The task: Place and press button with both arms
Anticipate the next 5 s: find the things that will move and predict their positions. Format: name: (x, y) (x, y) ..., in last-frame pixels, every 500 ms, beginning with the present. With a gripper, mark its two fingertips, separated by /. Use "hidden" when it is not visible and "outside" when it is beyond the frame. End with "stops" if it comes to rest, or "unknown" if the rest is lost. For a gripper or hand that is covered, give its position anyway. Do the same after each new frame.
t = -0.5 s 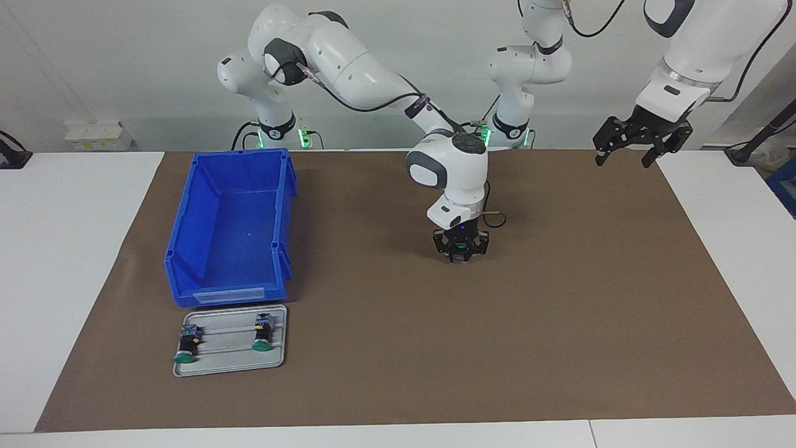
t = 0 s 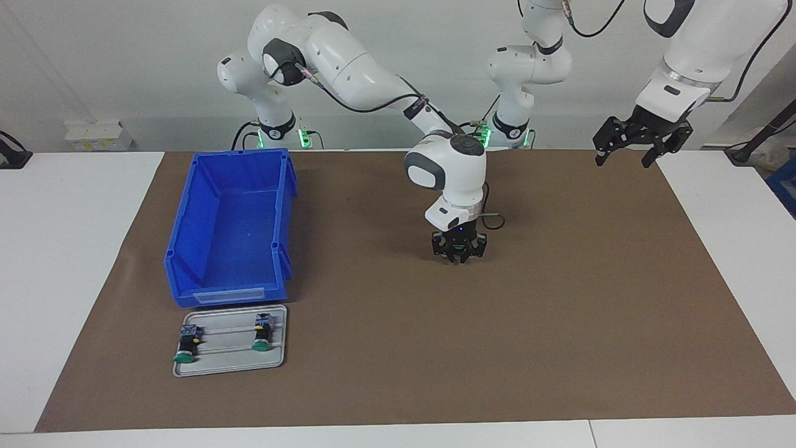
green-capped black push button: (459, 255) (454, 258) (448, 261) (441, 264) (358, 266) (301, 246) (194, 216) (202, 229) (210, 242) (220, 256) (230, 262)
robot's right gripper: (452, 264)/(462, 264) (448, 269)/(454, 269) (446, 271)/(448, 272) (433, 280)/(433, 280) (359, 277)/(360, 277) (266, 249)/(267, 249) (204, 231)/(204, 231) (212, 241)/(212, 241) (218, 262)/(218, 262) (228, 277)/(228, 277) (239, 276)/(239, 276)

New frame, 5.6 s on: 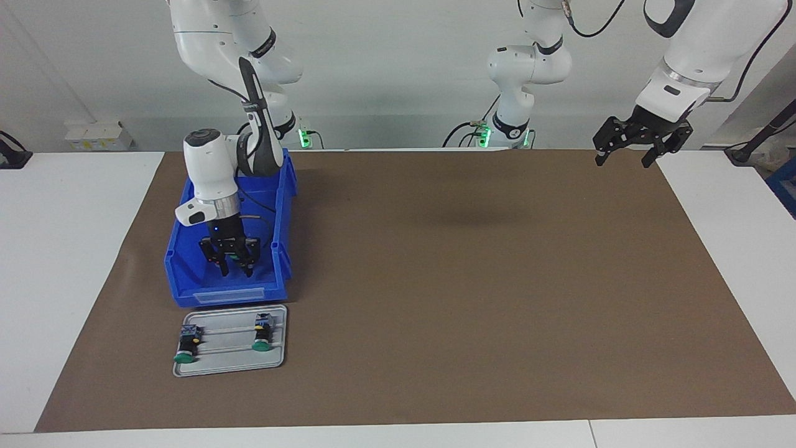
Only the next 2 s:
robot's right gripper: (227, 275)/(248, 276) (210, 259)/(244, 261) (181, 212)/(221, 215) (168, 180)/(210, 184) (152, 172)/(196, 176)

